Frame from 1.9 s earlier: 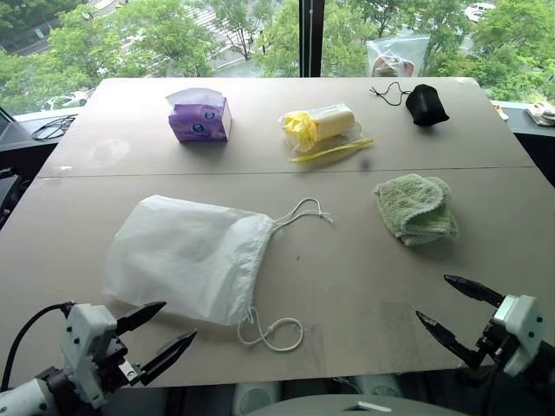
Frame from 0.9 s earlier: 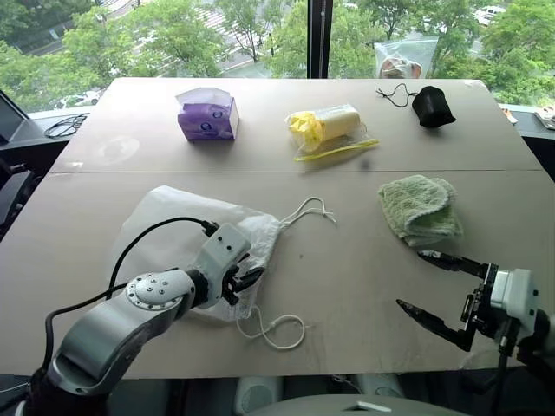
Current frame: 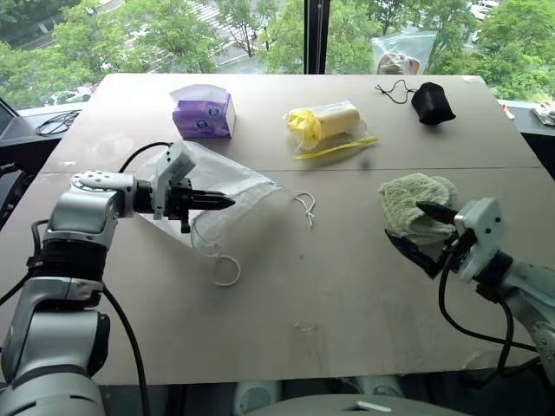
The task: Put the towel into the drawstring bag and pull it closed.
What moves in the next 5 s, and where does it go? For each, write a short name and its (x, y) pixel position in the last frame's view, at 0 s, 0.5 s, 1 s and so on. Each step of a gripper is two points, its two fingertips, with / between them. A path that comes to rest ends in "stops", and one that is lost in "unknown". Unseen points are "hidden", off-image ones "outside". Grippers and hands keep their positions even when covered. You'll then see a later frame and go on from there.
white drawstring bag: (203, 192) (232, 204) (232, 205) (239, 205) (245, 198) (217, 163) (237, 172) (239, 161) (219, 126) (211, 132) (222, 142)
green towel: (419, 209) (416, 208) (396, 213) (314, 217) (295, 237) (283, 192) (283, 205) (271, 206) (275, 176) (261, 180) (265, 185)
left gripper: (231, 198)/(235, 203) (262, 200)/(266, 204) (263, 201)/(266, 204) (293, 205)/(296, 209) (290, 199)/(294, 203) (286, 226)/(290, 230) (286, 208)/(289, 210) (287, 200)/(290, 203) (284, 214)/(287, 218) (304, 208)/(308, 211) (290, 195)/(294, 199)
right gripper: (416, 204)/(385, 229) (417, 203)/(415, 211) (396, 209)/(396, 215) (310, 217)/(310, 222) (300, 232)/(300, 240) (288, 194)/(288, 200) (295, 203)/(292, 208) (276, 213)/(274, 218) (288, 176)/(285, 180) (277, 185)/(275, 191) (283, 190)/(272, 206)

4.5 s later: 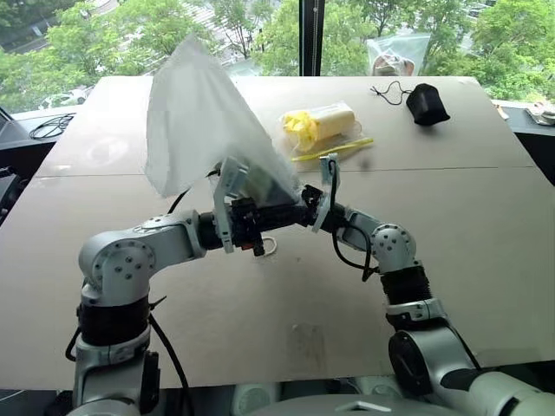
white drawstring bag: (211, 132) (222, 142) (233, 153) (236, 158) (214, 158) (213, 162) (247, 168) (261, 166) (258, 163) (258, 162) (263, 163)
green towel: (261, 180) (265, 185) (268, 190) (269, 192) (261, 186) (252, 191) (270, 195) (272, 191) (268, 187) (270, 187) (278, 192)
left gripper: (304, 208)/(308, 211) (290, 195)/(294, 199) (276, 183)/(280, 186) (267, 185)/(271, 189) (274, 210)/(278, 213) (289, 214)/(292, 218) (270, 192)/(275, 196) (256, 168)/(261, 172) (253, 164)/(258, 168) (243, 176)/(253, 183) (226, 212)/(249, 225)
right gripper: (277, 185)/(275, 191) (283, 190)/(272, 206) (289, 195)/(270, 221) (282, 201)/(266, 221) (268, 198)/(265, 205) (277, 200)/(273, 208) (301, 209)/(288, 222) (325, 201)/(307, 218) (314, 187)/(298, 200) (310, 186)/(302, 192) (312, 192)/(308, 196)

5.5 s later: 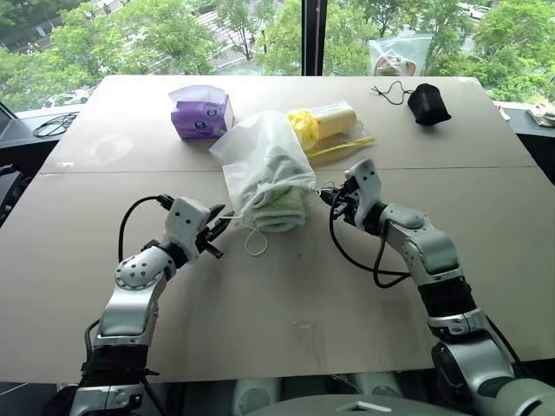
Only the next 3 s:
white drawstring bag: (263, 165) (266, 101) (289, 148) (301, 130) (323, 115) (318, 157) (321, 218)
green towel: (279, 195) (275, 101) (281, 118) (295, 130) (317, 140) (317, 165) (322, 213)
left gripper: (225, 205)/(234, 211) (80, 0)/(88, 0) (133, 36)/(138, 39) (119, 44)/(124, 47) (95, 57)/(101, 60) (238, 159)/(242, 162) (243, 224)/(256, 242)
right gripper: (322, 190)/(319, 193) (356, 109)/(353, 114) (360, 58)/(356, 63) (414, 64)/(411, 69) (497, 68)/(494, 72) (413, 224)/(408, 229) (414, 235)/(396, 258)

